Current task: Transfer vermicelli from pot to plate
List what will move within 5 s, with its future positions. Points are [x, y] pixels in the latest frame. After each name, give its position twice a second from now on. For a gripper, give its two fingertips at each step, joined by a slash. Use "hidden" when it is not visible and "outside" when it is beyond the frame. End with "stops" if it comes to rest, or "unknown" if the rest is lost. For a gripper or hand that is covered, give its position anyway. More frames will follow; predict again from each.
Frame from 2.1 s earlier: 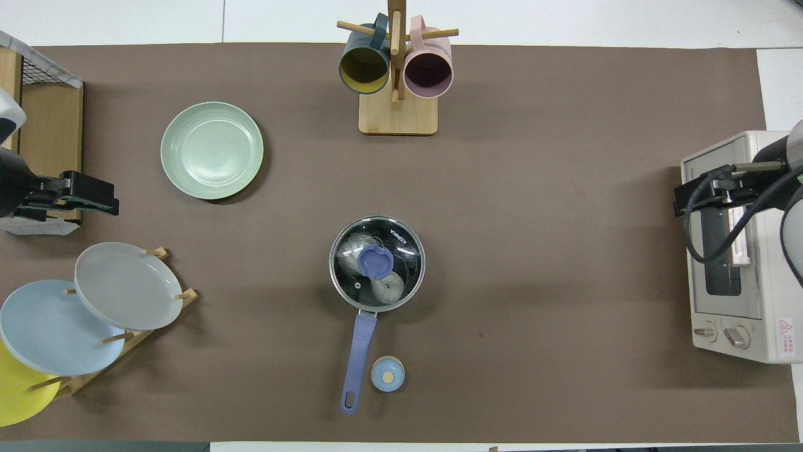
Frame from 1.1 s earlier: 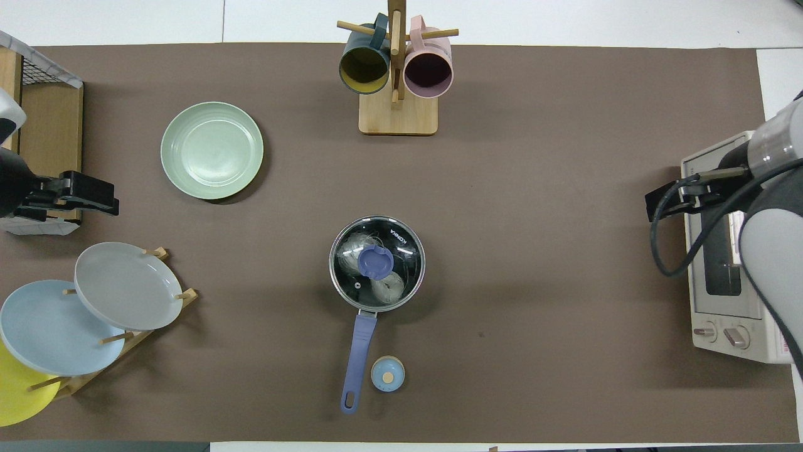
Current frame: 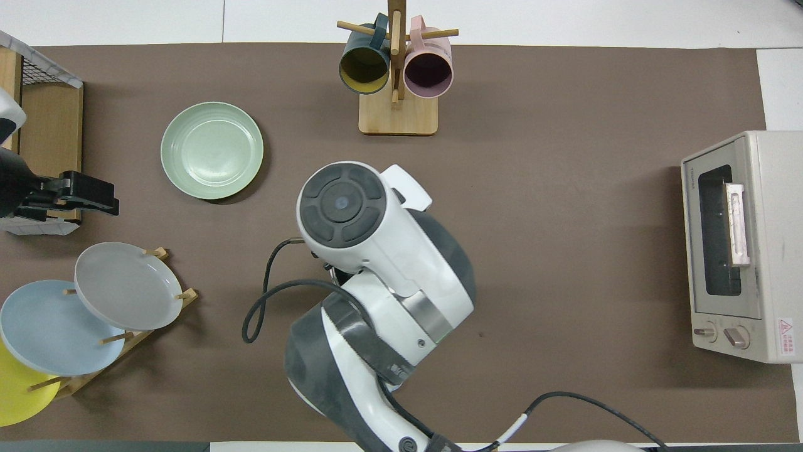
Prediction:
glass lid with blue knob: hidden hidden hidden hidden hidden [429, 221] [521, 193] [570, 198] [568, 204] [567, 207] [566, 211]
robot's left gripper: [110, 206]/[41, 212] [110, 206]/[41, 212] [110, 206]/[41, 212] [110, 206]/[41, 212] [110, 206]/[41, 212] [110, 206]/[41, 212] [110, 206]/[41, 212] [111, 207]/[42, 213] [113, 207]/[44, 213] [257, 212]/[194, 213] [381, 252]/[331, 250]
robot's right gripper: [393, 253]/[339, 253] [391, 253]/[340, 252] [399, 258]/[351, 259] [394, 259]/[361, 261] [403, 246]/[368, 250] [496, 188]/[461, 198] [599, 161]/[568, 174] [592, 189]/[563, 202] [589, 200]/[561, 213] [600, 192]/[558, 210] [663, 165]/[610, 184]

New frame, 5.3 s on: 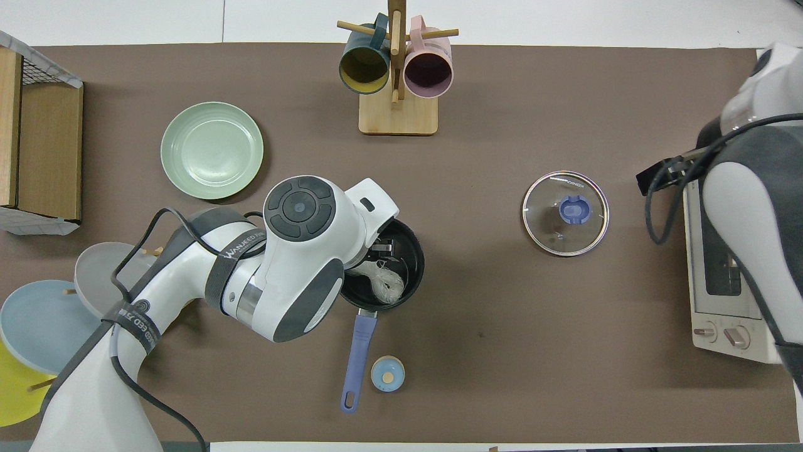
white vermicelli bundle: [373, 266] [373, 266] [373, 266] [341, 252] [286, 228] [233, 203] [215, 168] [206, 148] stops
robot's left gripper: [383, 256]/[336, 254] [397, 264]/[351, 263] [400, 267]/[357, 266] [384, 266]/[375, 266] [354, 264]/[347, 264] [213, 191]/[206, 192] [172, 142]/[166, 143] [198, 140]/[193, 141] [211, 146]/[194, 148] [169, 148]/[116, 151] [122, 206]/[56, 209]
robot's right gripper: [730, 176]/[668, 194] [754, 198]/[690, 214] [759, 200]/[694, 213] [780, 203]/[713, 215] [780, 203]/[713, 215] [775, 202]/[708, 214] stops

